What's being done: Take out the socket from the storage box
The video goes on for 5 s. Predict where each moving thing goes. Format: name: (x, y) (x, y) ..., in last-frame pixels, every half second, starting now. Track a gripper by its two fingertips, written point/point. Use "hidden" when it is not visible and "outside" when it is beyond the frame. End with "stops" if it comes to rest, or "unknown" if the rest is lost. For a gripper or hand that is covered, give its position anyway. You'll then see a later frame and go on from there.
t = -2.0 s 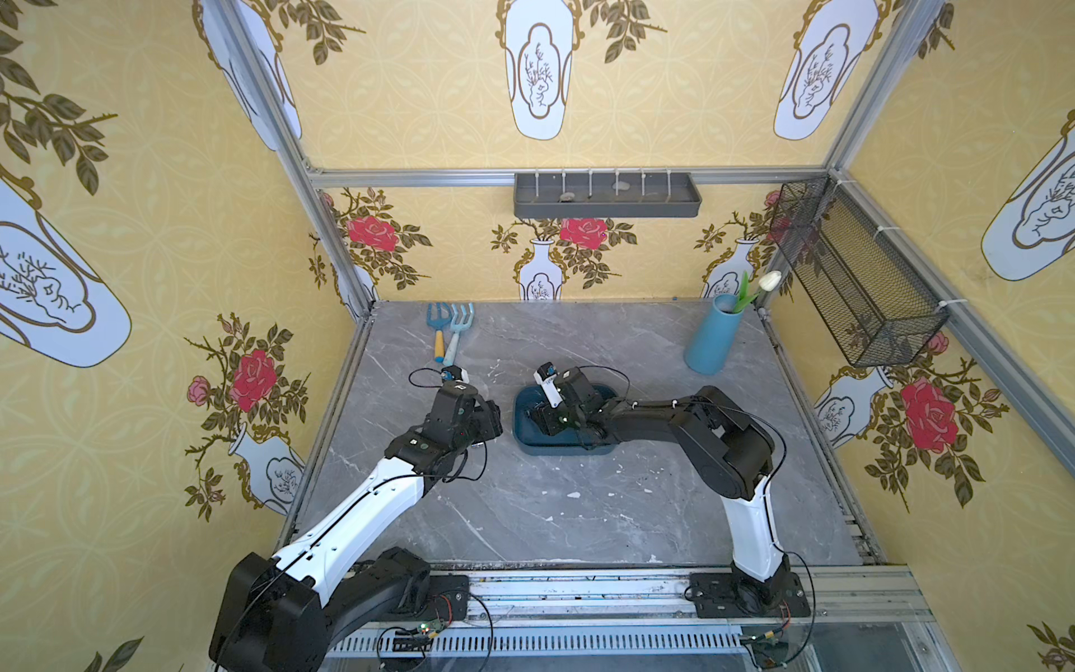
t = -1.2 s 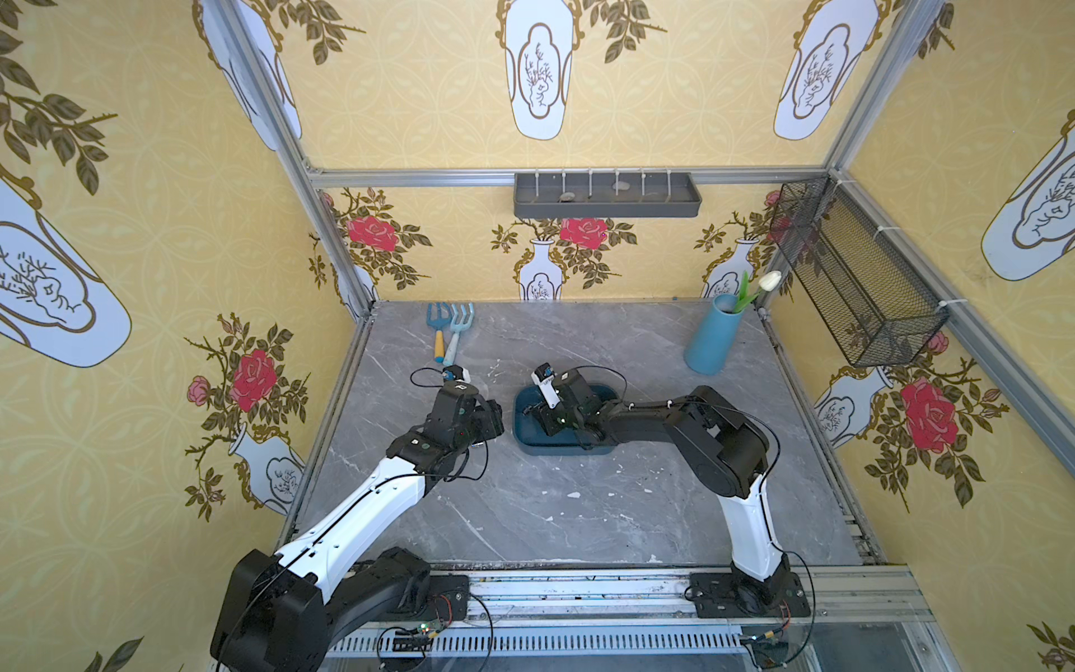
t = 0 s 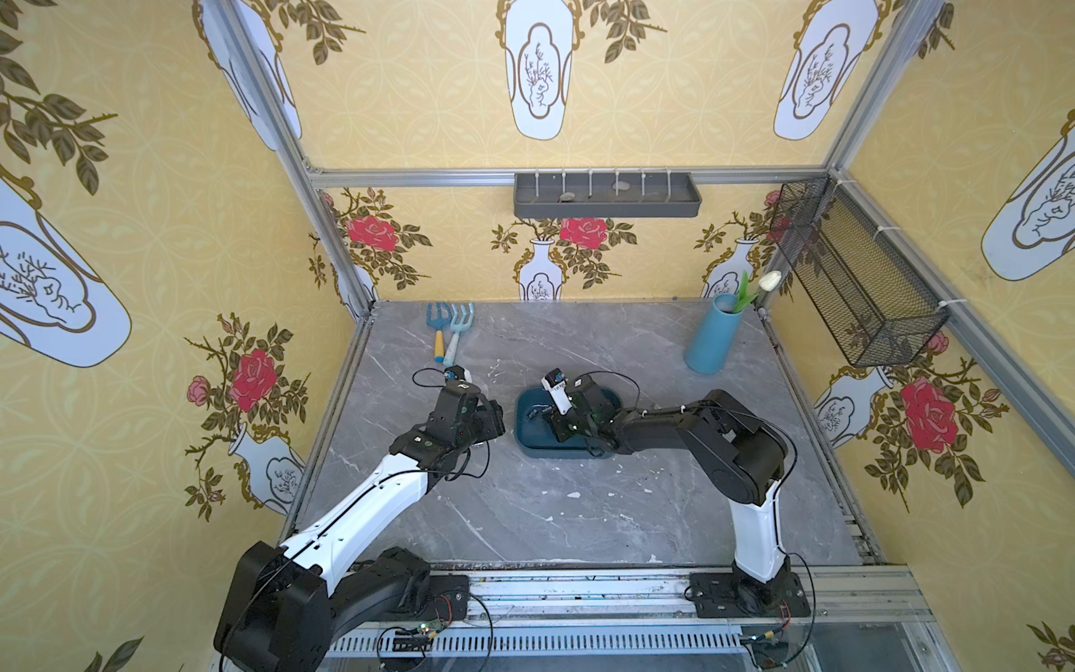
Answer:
robot's right gripper: (544, 416)/(552, 411) (554, 413)/(562, 408) (612, 398)/(621, 395) (666, 410)/(676, 412) (679, 425)/(689, 429) (676, 427)/(686, 431) (673, 428)/(683, 431) (672, 427)/(684, 431) (672, 424)/(686, 430) stops

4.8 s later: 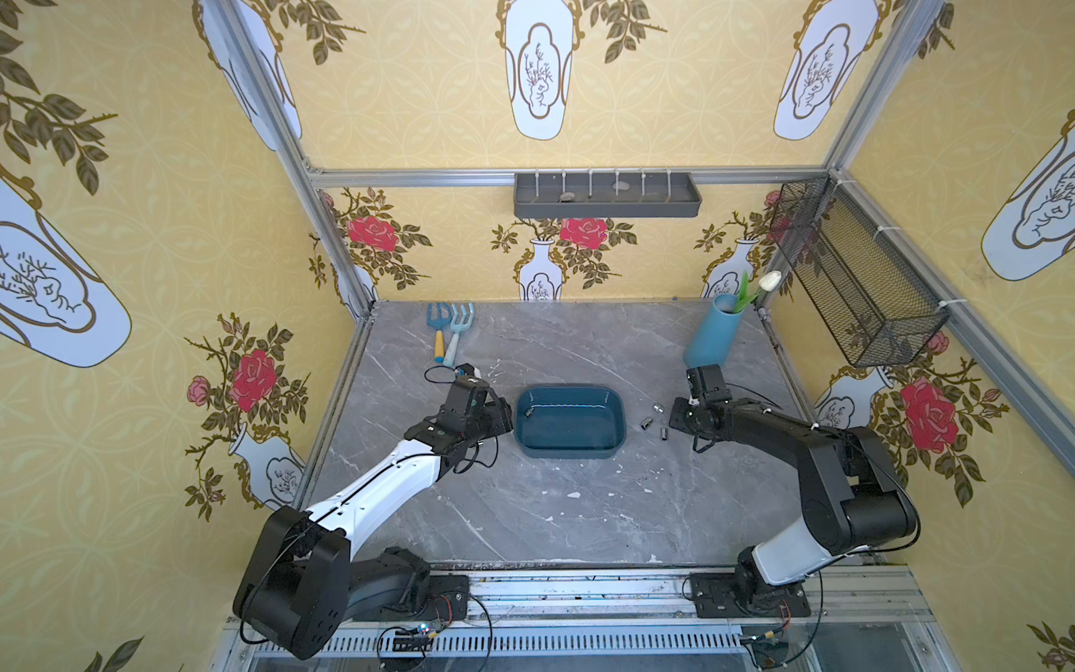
robot's left gripper: (483, 417)/(510, 410) (483, 417)/(510, 410) (483, 418)/(509, 411) (483, 416)/(510, 409) (487, 405)/(514, 398) (504, 402)/(531, 398) (516, 404)/(543, 401) (519, 408)/(546, 405) (522, 406)/(548, 404) (531, 409)/(557, 410) (529, 411)/(558, 416)

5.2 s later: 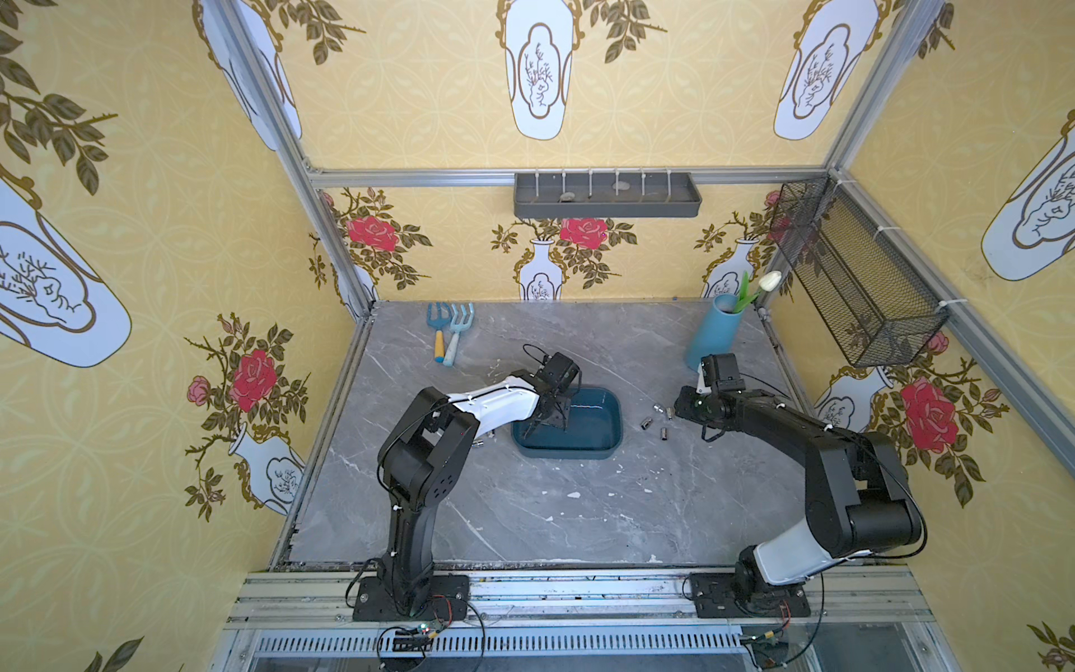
robot's left gripper: (528, 410)/(558, 416) (539, 415)/(569, 421) (539, 413)/(566, 417) (538, 412)/(562, 413) (543, 405)/(565, 405) (548, 404)/(560, 404) (547, 399)/(558, 399) (512, 397)/(523, 395) (457, 423)/(469, 419) (454, 438)/(464, 433) (456, 438)/(467, 433)

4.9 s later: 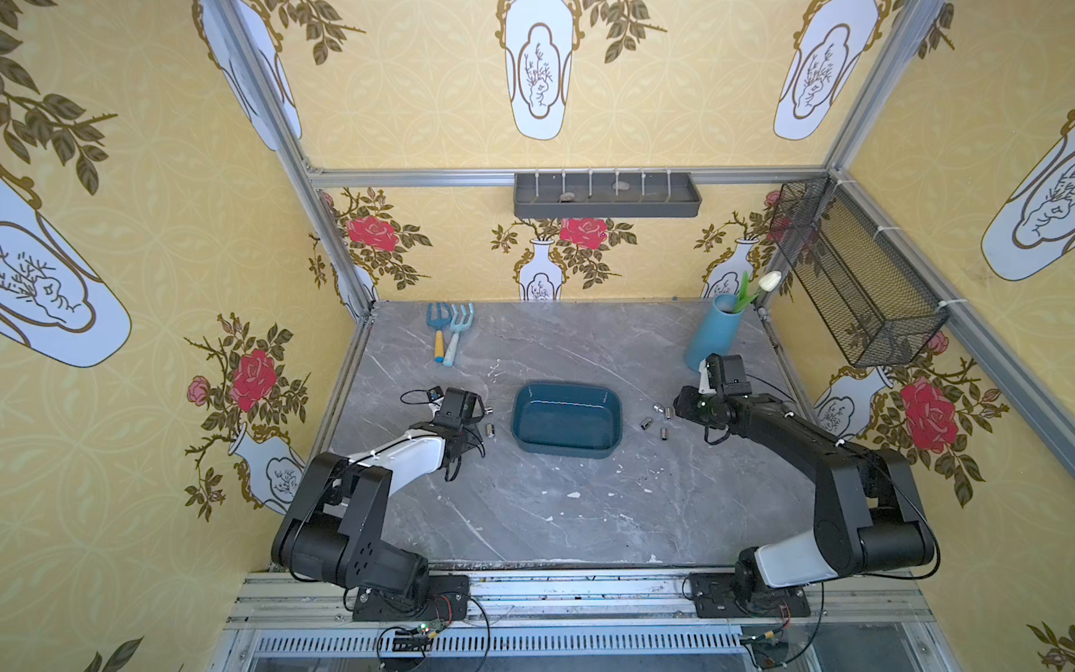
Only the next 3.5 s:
robot's left gripper: (455, 440)/(465, 435) (459, 435)/(472, 429) (458, 436)/(473, 430) (441, 409)/(473, 397) (388, 396)/(432, 382) (372, 402)/(417, 391) (386, 415)/(430, 407) (390, 410)/(434, 404)
robot's right gripper: (675, 403)/(693, 409) (675, 404)/(693, 410) (675, 404)/(693, 410) (675, 401)/(694, 408) (693, 386)/(729, 398) (722, 395)/(765, 407) (719, 403)/(760, 414) (720, 408)/(760, 418)

